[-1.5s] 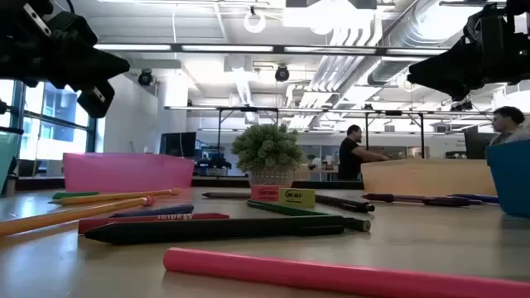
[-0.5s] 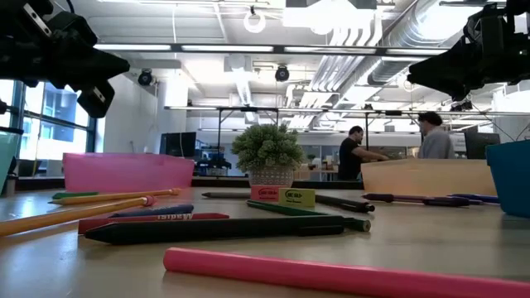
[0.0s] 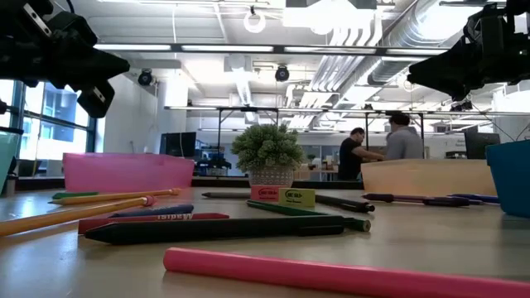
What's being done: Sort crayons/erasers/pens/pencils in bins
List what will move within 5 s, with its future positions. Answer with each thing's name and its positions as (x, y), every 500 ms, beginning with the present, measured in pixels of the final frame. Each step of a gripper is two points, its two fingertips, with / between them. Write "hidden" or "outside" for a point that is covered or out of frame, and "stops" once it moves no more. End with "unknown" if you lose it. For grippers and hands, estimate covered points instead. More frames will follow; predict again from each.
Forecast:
robot's left gripper: (130, 68)/(130, 68) (130, 68)/(130, 68) (131, 59)/(131, 59) (131, 38)/(131, 38) (134, 43)/(134, 42) stops
robot's right gripper: (407, 73)/(406, 81) (407, 73)/(406, 81) (407, 73)/(406, 81) (407, 70)/(406, 82) (410, 41)/(409, 57) (423, 42)/(427, 56) (442, 92)/(455, 102) (451, 120)/(463, 126) (465, 151)/(477, 152) (462, 163)/(475, 162) (476, 190)/(491, 189)

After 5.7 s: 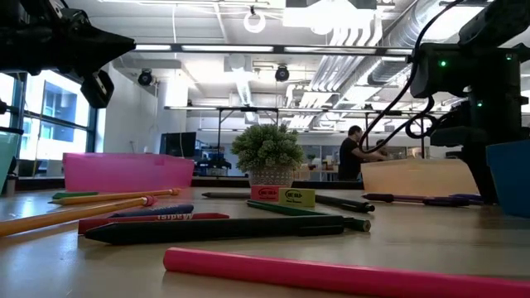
blue pen: (489, 199) (487, 196) (481, 190) (437, 149) hidden hidden hidden hidden hidden hidden hidden
robot's left gripper: (135, 45)/(135, 45) (135, 45)/(135, 45) (135, 45)/(135, 45) (135, 45)/(135, 45) (138, 47)/(138, 47) (140, 50)/(140, 50) (140, 50)/(140, 50) (143, 56)/(142, 55) (144, 63)/(142, 51) (136, 14)/(133, 3) (132, 49)/(133, 40)
robot's right gripper: (495, 210)/(505, 210) (501, 208)/(503, 208) (489, 196)/(491, 196) (429, 153)/(430, 153) (386, 112)/(387, 112) (401, 124)/(402, 124) (416, 168)/(417, 168) (419, 175)/(421, 175) (417, 174)/(424, 174) (393, 139)/(400, 139) (385, 118)/(392, 118)

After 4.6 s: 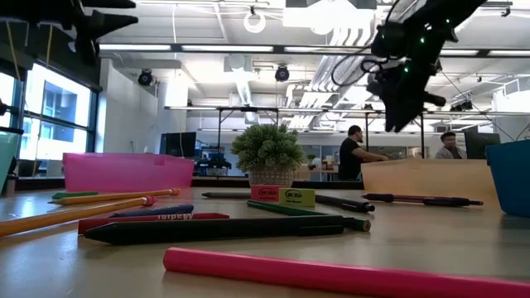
green crayon: (75, 195) (75, 195) (75, 195) (75, 195) (75, 195) (75, 195) (75, 195) (78, 195) (89, 188) (122, 145) (145, 120)
robot's left gripper: (136, 18)/(135, 6) (129, 62)/(132, 53) (110, 112)/(115, 106) (99, 143)/(111, 137) (83, 169)/(99, 168) (71, 190)/(88, 193) (74, 200)/(90, 203) (79, 201)/(89, 203) (93, 190)/(101, 191) (111, 159)/(118, 156) (152, 108)/(158, 103)
robot's right gripper: (388, 131)/(395, 132) (386, 118)/(393, 118) (386, 118)/(393, 119) (387, 118)/(393, 118) (387, 118)/(394, 118) (387, 118)/(393, 118) (386, 118)/(392, 119) (378, 109)/(384, 111) (372, 98)/(377, 100) (371, 98)/(377, 100) (362, 90)/(367, 94)

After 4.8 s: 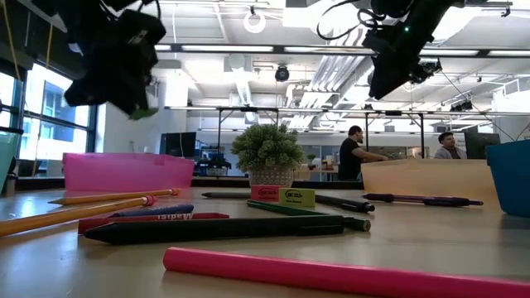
green crayon: (144, 113) (145, 130) (147, 142) hidden hidden hidden hidden hidden hidden hidden hidden
robot's left gripper: (144, 118)/(150, 112) (150, 119)/(157, 115) (142, 143)/(149, 141) (141, 148)/(152, 145) (163, 119)/(174, 112) (145, 97)/(154, 90) (139, 88)/(145, 78) (132, 94)/(143, 87) (132, 131)/(146, 129) (137, 155)/(152, 156) (146, 171)/(160, 174)
robot's right gripper: (370, 97)/(376, 99) (351, 78)/(356, 83) (366, 92)/(372, 97) (380, 127)/(385, 131) (346, 120)/(354, 127) (323, 76)/(330, 85) (370, 103)/(378, 107) (376, 109)/(383, 112) (380, 104)/(385, 106) stops

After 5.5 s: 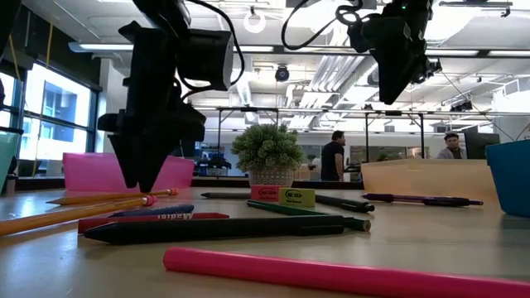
yellow pencil with orange eraser: (113, 197) (118, 197) (120, 195) (120, 170) (127, 107) (53, 48) (7, 68) (2, 94) hidden hidden hidden
robot's left gripper: (140, 186)/(153, 191) (133, 203)/(144, 206) (140, 205)/(142, 206) (143, 177)/(143, 177) (153, 105)/(153, 105) (53, 55)/(53, 55) outside outside outside outside outside
robot's right gripper: (384, 103)/(389, 105) (385, 103)/(389, 105) (385, 103)/(389, 105) (385, 103)/(389, 105) (380, 102)/(385, 105) (362, 97)/(367, 100) (328, 80)/(334, 86) (311, 92)/(317, 98) (351, 127)/(356, 131) (378, 135)/(382, 136) (394, 135)/(396, 136)

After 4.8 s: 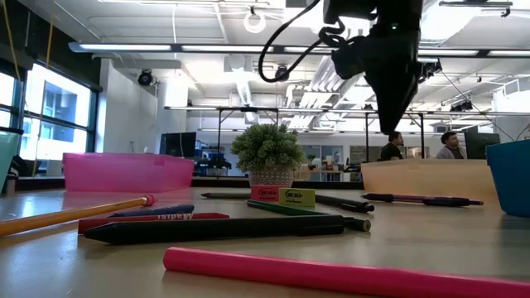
robot's left gripper: outside outside outside (35, 63)/(44, 46) (95, 80)/(106, 69) (153, 76)/(162, 65) (200, 77)/(207, 68) (210, 131)/(216, 125) (232, 148)/(238, 144) (227, 180)/(233, 180) (223, 196)/(228, 198)
robot's right gripper: (386, 134)/(389, 136) (400, 136)/(401, 136) (414, 136)/(413, 135) (406, 116)/(407, 116) (400, 106)/(402, 107) (394, 102)/(398, 104) (392, 102)/(396, 104) (384, 101)/(390, 103) stops

